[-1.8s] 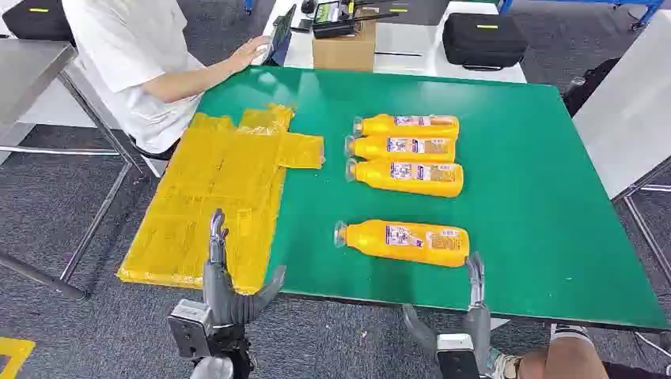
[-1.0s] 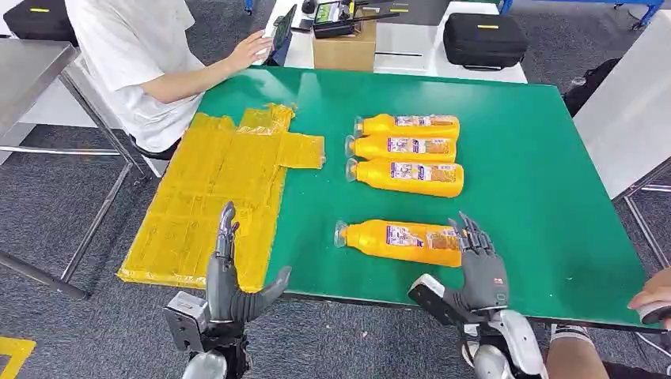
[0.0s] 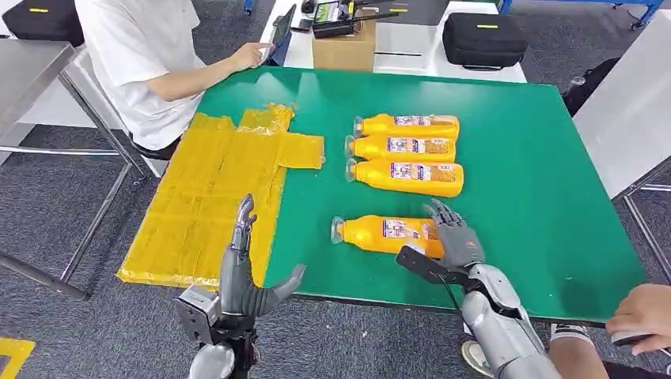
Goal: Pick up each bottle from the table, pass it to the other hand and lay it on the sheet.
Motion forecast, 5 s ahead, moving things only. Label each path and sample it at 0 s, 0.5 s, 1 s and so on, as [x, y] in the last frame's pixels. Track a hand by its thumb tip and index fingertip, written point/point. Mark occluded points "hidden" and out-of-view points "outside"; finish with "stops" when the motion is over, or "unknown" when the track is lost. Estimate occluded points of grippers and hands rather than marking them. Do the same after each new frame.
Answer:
orange detergent bottle: [401, 237] [398, 229] [393, 222] [370, 216] [447, 186] [296, 245] [245, 264] [230, 253] [227, 232] [246, 225] [250, 220]
left robot hand: [303, 266]/[250, 195] [304, 264]/[251, 194] [305, 263]/[252, 195] [300, 269]/[247, 201] [328, 319]/[298, 232] [319, 310]/[285, 219] [308, 301]/[277, 207] [276, 291]/[258, 215] [264, 268]/[243, 216] [259, 253]/[238, 210] [248, 244]/[242, 202]
right robot hand: [413, 251]/[427, 206] [413, 248]/[425, 207] [411, 244]/[420, 208] [388, 251]/[403, 210] [409, 224]/[483, 204] [308, 288]/[328, 228] [284, 308]/[284, 238] [281, 326]/[291, 250] [288, 348]/[304, 268] [318, 348]/[323, 269] [338, 339]/[332, 261]
human hand on the right: [607, 329]/[633, 350] [625, 335]/[641, 351] [666, 335]/[669, 349] outside outside outside outside outside outside outside outside

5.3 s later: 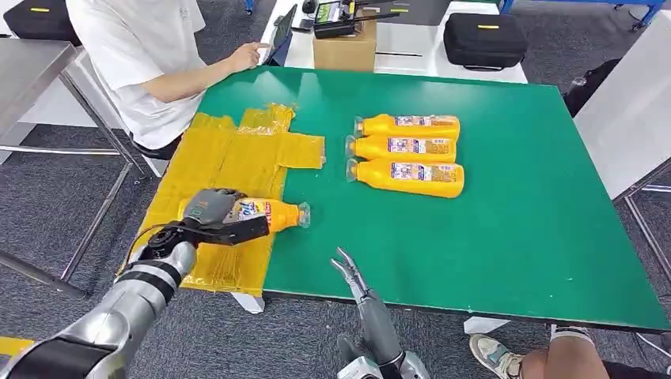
orange detergent bottle: [241, 215] [246, 214] [246, 214] [246, 214] [246, 214] [246, 214] [246, 214] [246, 214] [246, 214] [246, 214] [235, 200]
orange detergent bottle: [408, 177] [408, 177] [408, 177] [408, 177] [408, 177] [408, 177] [408, 177] [408, 177] [410, 218] [409, 245] [406, 243]
left robot hand: [241, 237]/[245, 195] [253, 237]/[269, 182] [296, 212]/[295, 144] [283, 173]/[245, 91] [262, 209]/[214, 125] [240, 245]/[183, 160] [252, 251]/[192, 169] [268, 248]/[211, 176] [275, 249]/[220, 179] [278, 248]/[222, 178] [284, 243]/[230, 170]
right robot hand: [342, 336]/[332, 260] [339, 331]/[339, 257] [324, 330]/[350, 256] [339, 323]/[373, 252] [390, 307]/[421, 238] [441, 291]/[469, 224] [463, 258]/[485, 192] [458, 260]/[478, 196] [451, 262]/[470, 199] [445, 263]/[463, 201] [421, 260]/[436, 198]
human hand on the left: [257, 53]/[269, 45] [258, 53]/[271, 45] [259, 53]/[271, 44] [258, 53]/[269, 43] [257, 54]/[268, 46] [257, 56]/[266, 48] [260, 52]/[272, 40] [295, 87]/[312, 80] [350, 188]/[369, 184] [369, 242]/[387, 231] [276, 197]/[285, 205]
human hand on the right: outside outside outside outside outside [645, 263]/[661, 272] [652, 262]/[665, 273] [651, 275]/[664, 288] [641, 292]/[658, 306] [645, 322]/[654, 339] [626, 350]/[652, 368]

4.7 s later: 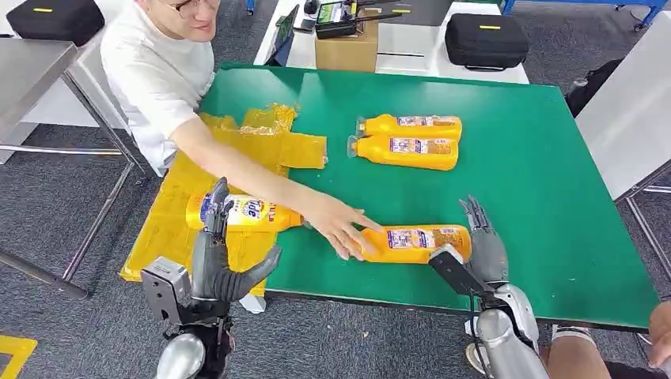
orange detergent bottle: [246, 214] [228, 191] [220, 137] stops
orange detergent bottle: [407, 244] [406, 242] [407, 230] [408, 227] [410, 222] [413, 231] [416, 240] [416, 240] [417, 239] [422, 233] [412, 236]
left robot hand: [279, 247]/[223, 178] [287, 240]/[235, 165] [297, 236]/[245, 161] [295, 252]/[254, 178] [282, 255]/[239, 185] [276, 257]/[230, 187] [270, 259]/[220, 188] [269, 259]/[218, 187] [270, 258]/[218, 186] [270, 254]/[218, 183] [271, 262]/[221, 188]
right robot hand: [442, 263]/[460, 201] [407, 258]/[420, 196] [393, 247]/[403, 192] [396, 241]/[395, 199] [403, 235]/[399, 188] [410, 255]/[411, 206] [418, 276]/[423, 224] [416, 274]/[424, 220] [428, 262]/[451, 213] [439, 258]/[456, 216] [433, 270]/[448, 228]
human hand on the left: [367, 244]/[384, 229] [215, 166]/[219, 188] [209, 113]/[218, 132] [190, 112]/[193, 121] [189, 120]/[193, 129] [186, 123]/[191, 131] stops
human hand on the right: [650, 337]/[654, 357] [610, 358]/[650, 375] [619, 360]/[650, 375] outside outside outside outside outside outside outside outside

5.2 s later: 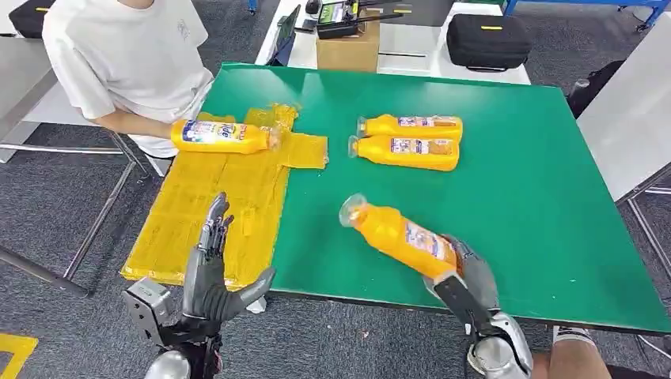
orange detergent bottle: [404, 239] [492, 199] [297, 267] [308, 268] [313, 271] [303, 269] [284, 236] [246, 210] [232, 212] [231, 223] [239, 231]
orange detergent bottle: [405, 151] [405, 151] [405, 151] [405, 151] [405, 151] [405, 151] [405, 151] [405, 151] [406, 176] [408, 239] [407, 251]
left robot hand: [273, 269]/[223, 193] [292, 311]/[264, 210] [313, 309]/[281, 196] [331, 307]/[312, 208] [339, 306]/[326, 222] [328, 300]/[321, 239] [306, 262]/[291, 208] [260, 233]/[232, 190] [239, 232]/[238, 187] [239, 247]/[255, 197] [258, 244]/[269, 193]
right robot hand: [427, 278]/[441, 236] [429, 239]/[463, 215] [302, 315]/[320, 249] [306, 314]/[333, 258] [310, 317]/[339, 264] [314, 325]/[337, 259] [335, 308]/[362, 226] [395, 276]/[429, 201] [413, 274]/[437, 197] [398, 276]/[416, 193] [393, 278]/[414, 193]
human hand on the left: [182, 127]/[190, 134] [181, 127]/[189, 134] [181, 127]/[189, 134] [181, 127]/[189, 134] [181, 127]/[189, 134] [182, 128]/[189, 135] [180, 126]/[187, 134] [239, 111]/[250, 115] [354, 131]/[365, 136] [394, 222]/[390, 242] [399, 231]/[386, 251]

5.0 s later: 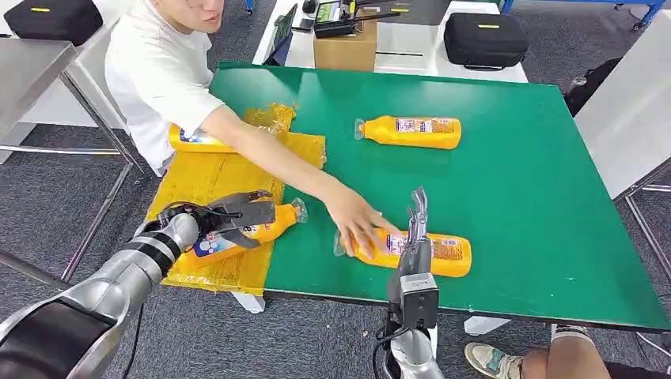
orange detergent bottle: [239, 231] [239, 232] [229, 205] [214, 167] stops
orange detergent bottle: [407, 251] [406, 251] [406, 251] [406, 251] [405, 250] [405, 249] [405, 239] [406, 231] [397, 228] [370, 228] [336, 232]
left robot hand: [258, 244]/[269, 193] [280, 206]/[277, 142] [239, 187]/[213, 116] [185, 174]/[133, 104] [173, 184]/[119, 116] [166, 190]/[111, 127] [164, 187]/[110, 127] [168, 183]/[116, 123] [214, 224]/[181, 151] [258, 266]/[236, 186] [283, 290]/[259, 211]
right robot hand: [393, 278]/[414, 193] [399, 282]/[424, 197] [396, 277]/[417, 201] [392, 267]/[409, 205] [398, 271]/[419, 216] [402, 269]/[426, 218] [411, 263]/[427, 217] [416, 258]/[427, 217] [409, 263]/[420, 220] [383, 270]/[397, 221] [349, 274]/[364, 220]
human hand on the left: [399, 231]/[386, 251] [222, 155]/[230, 161] [197, 192]/[208, 210] [185, 148]/[191, 161] [164, 148]/[165, 160] [160, 146]/[157, 158] [164, 138]/[162, 151] [167, 132]/[168, 146] [166, 133]/[165, 147] [157, 110]/[163, 122] [147, 70]/[163, 81]

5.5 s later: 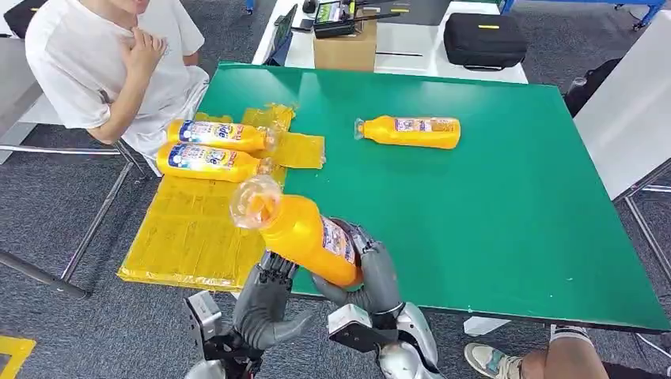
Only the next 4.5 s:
orange detergent bottle: [303, 236] [263, 257] [248, 249] [241, 229] [259, 213] [254, 218] [249, 216] [259, 218] stops
orange detergent bottle: [410, 131] [410, 131] [410, 131] [410, 131] [410, 131] [410, 131] [410, 131] [412, 135] [418, 170] [404, 241]
left robot hand: [309, 314]/[283, 237] [312, 297]/[290, 209] [299, 286]/[288, 203] [288, 260]/[267, 200] [282, 240]/[248, 192] [260, 243]/[253, 197] [251, 240]/[255, 189] [248, 224]/[252, 169] [174, 167]/[142, 110] [134, 191]/[89, 129]
right robot hand: [315, 278]/[331, 219] [301, 303]/[299, 233] [286, 308]/[291, 229] [290, 330]/[311, 238] [314, 339]/[326, 236] [332, 336]/[332, 231] [337, 329]/[334, 226] [348, 308]/[352, 214] [359, 291]/[382, 219] [405, 285]/[424, 229]
human hand on the left: [136, 29]/[164, 39] [134, 27]/[152, 35] [135, 23]/[150, 31] [134, 27]/[146, 28] [133, 13]/[145, 8] [139, 16]/[147, 12] [148, 47]/[161, 36] [298, 81]/[305, 68] [407, 157]/[406, 174] [389, 227]/[384, 250]

